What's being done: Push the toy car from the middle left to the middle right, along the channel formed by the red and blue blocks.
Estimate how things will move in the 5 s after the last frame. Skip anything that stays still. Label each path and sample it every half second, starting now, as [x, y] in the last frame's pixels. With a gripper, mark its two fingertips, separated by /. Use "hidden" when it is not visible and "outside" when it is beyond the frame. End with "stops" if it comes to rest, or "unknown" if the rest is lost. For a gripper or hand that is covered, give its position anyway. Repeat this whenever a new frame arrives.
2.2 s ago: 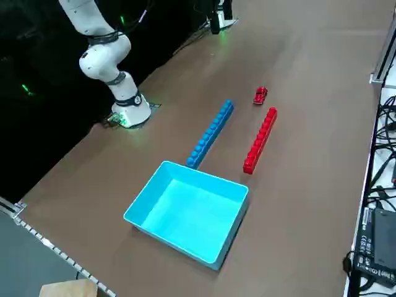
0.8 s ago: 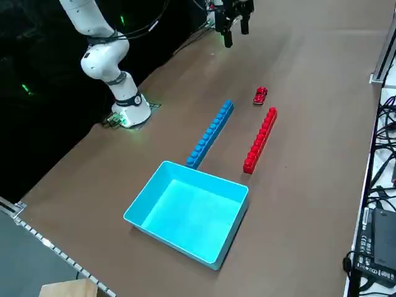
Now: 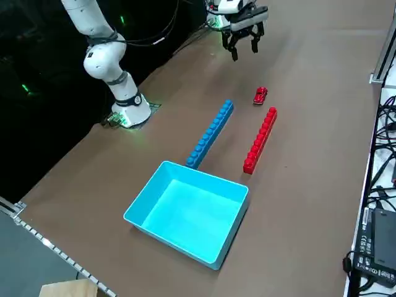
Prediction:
gripper: [235, 60]/[255, 52] [241, 67]/[257, 63] [248, 73]/[262, 70] [252, 84]/[266, 82] [254, 90]/[266, 89] [255, 92]/[265, 92] [255, 94]/[265, 94] [255, 95]/[265, 94] [255, 95]/[265, 95] [255, 94]/[265, 94] [256, 91]/[266, 91]

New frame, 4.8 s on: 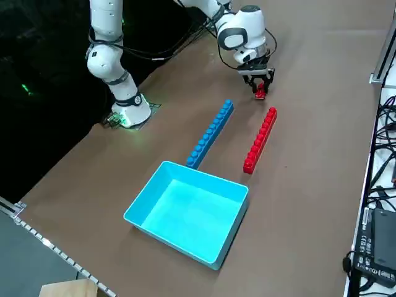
red toy car: [261, 91] [262, 90] [263, 88] [263, 87] [263, 86] [263, 85] [264, 85] [264, 84] [264, 84] [261, 92] [253, 111]
gripper: [256, 92]/[266, 92] [257, 90]/[267, 90] [258, 88]/[267, 89] [258, 88]/[267, 88] [258, 87]/[267, 88] [259, 87]/[268, 87] [259, 85]/[268, 86] [260, 84]/[269, 85] [259, 84]/[269, 85] [255, 82]/[272, 83] [257, 70]/[276, 71]

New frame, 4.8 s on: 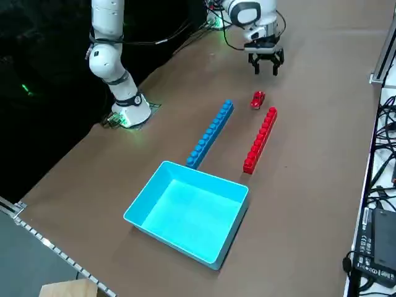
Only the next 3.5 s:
red toy car: [257, 100] [243, 132] [229, 163] [225, 173] stops
gripper: [257, 74]/[276, 75] [256, 65]/[276, 65] [253, 62]/[275, 60] [248, 58]/[270, 53] [241, 52]/[260, 41] [230, 46]/[240, 32] [225, 40]/[234, 26] [221, 30]/[231, 17]

